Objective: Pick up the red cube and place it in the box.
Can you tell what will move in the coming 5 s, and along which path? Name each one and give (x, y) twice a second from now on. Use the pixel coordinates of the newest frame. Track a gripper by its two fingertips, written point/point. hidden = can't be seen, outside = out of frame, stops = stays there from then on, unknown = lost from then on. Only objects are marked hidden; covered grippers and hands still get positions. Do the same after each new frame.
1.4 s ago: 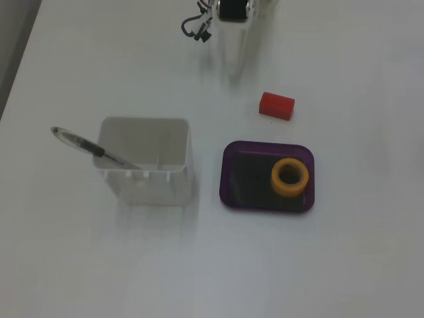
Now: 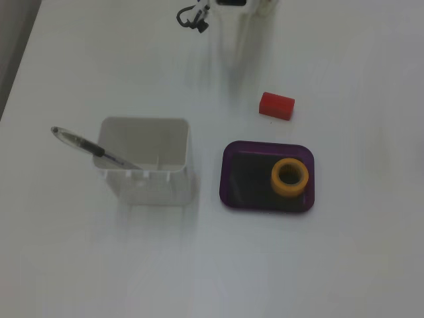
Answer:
red block: (277, 106) (277, 106) (277, 106) (277, 109) (276, 111) (282, 113) (291, 115) (274, 131) (257, 147) (247, 161) (247, 170)
gripper: (231, 62)/(230, 63) (277, 68)/(270, 82) (278, 87)/(270, 104) (281, 100)/(273, 116) (280, 102)/(272, 117) (278, 103)/(276, 106) (290, 118)/(290, 121) (246, 154)/(245, 158) (245, 157)/(244, 160) (245, 155)/(244, 161) (245, 140)/(243, 150)

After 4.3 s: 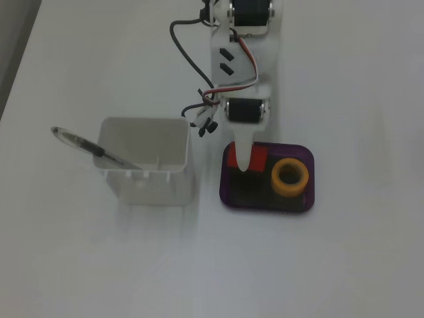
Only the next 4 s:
red block: (247, 157) (247, 166) (248, 175) (248, 183) stops
gripper: (245, 157)/(244, 160) (244, 148)/(243, 158) (248, 88)/(246, 94) (243, 64)/(241, 67) (242, 76)/(240, 79) (242, 71)/(242, 71) stops

